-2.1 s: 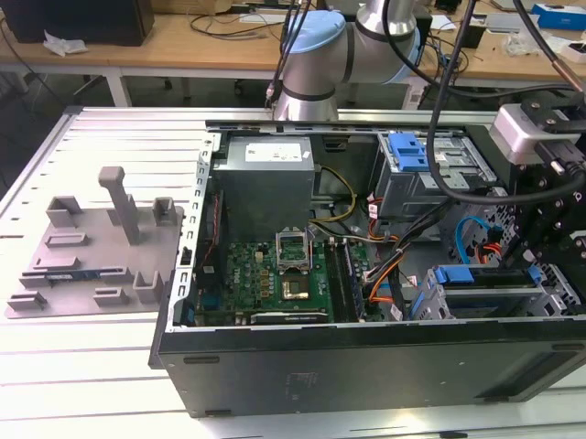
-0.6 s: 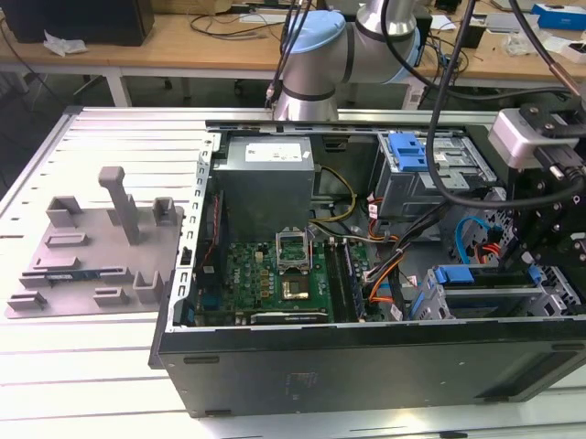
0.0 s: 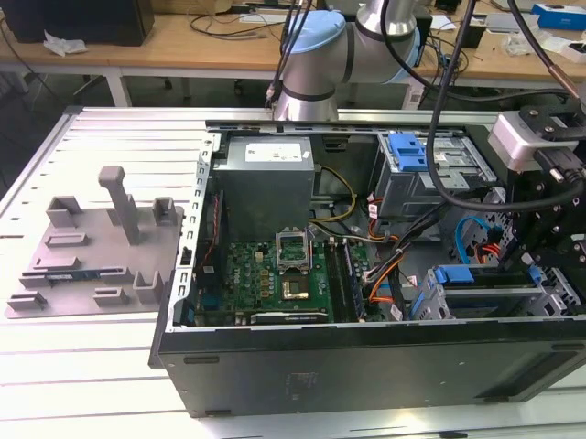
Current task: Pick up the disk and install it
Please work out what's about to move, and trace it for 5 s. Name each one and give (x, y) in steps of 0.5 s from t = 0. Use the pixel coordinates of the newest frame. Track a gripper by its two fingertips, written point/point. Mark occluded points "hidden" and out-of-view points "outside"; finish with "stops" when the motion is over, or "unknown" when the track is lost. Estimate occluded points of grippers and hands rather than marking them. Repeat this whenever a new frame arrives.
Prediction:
gripper: (514, 256)/(517, 261) (514, 257)/(517, 261) (513, 258)/(516, 262) (512, 259)/(515, 264) (511, 260)/(514, 265) (511, 254)/(518, 264) (517, 233)/(524, 243) (519, 230)/(526, 240) stops

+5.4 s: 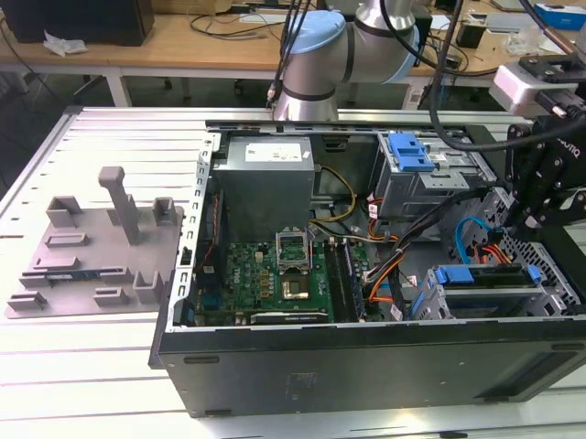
gripper: (515, 220)/(522, 230) (515, 219)/(524, 230) (516, 221)/(528, 234) (513, 217)/(526, 228) (513, 217)/(526, 228) (502, 217)/(515, 228) (501, 219)/(513, 230) (496, 224)/(508, 234) stops

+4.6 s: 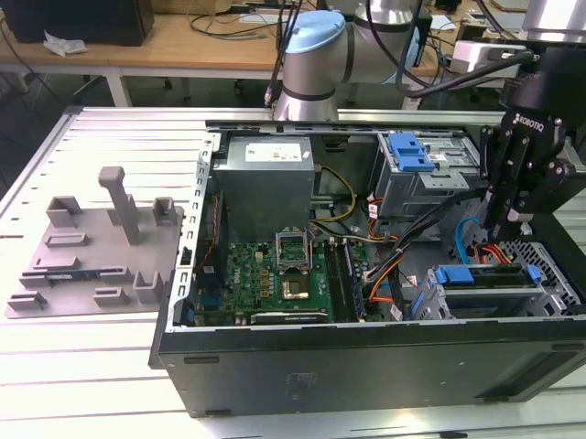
gripper: (496, 223)/(507, 234) (497, 225)/(508, 236) (496, 225)/(508, 236) (494, 224)/(505, 235) (494, 224)/(505, 235) (498, 228)/(501, 231) (498, 228)/(501, 231) (498, 230)/(501, 233) (499, 233)/(502, 237) (502, 240)/(505, 244) (500, 242)/(503, 246)

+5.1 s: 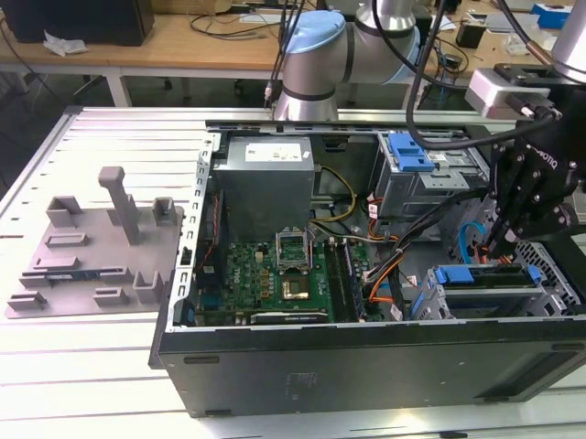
gripper: (499, 241)/(502, 245) (499, 243)/(502, 247) (499, 246)/(502, 250) (500, 248)/(502, 253) (499, 249)/(502, 253) stops

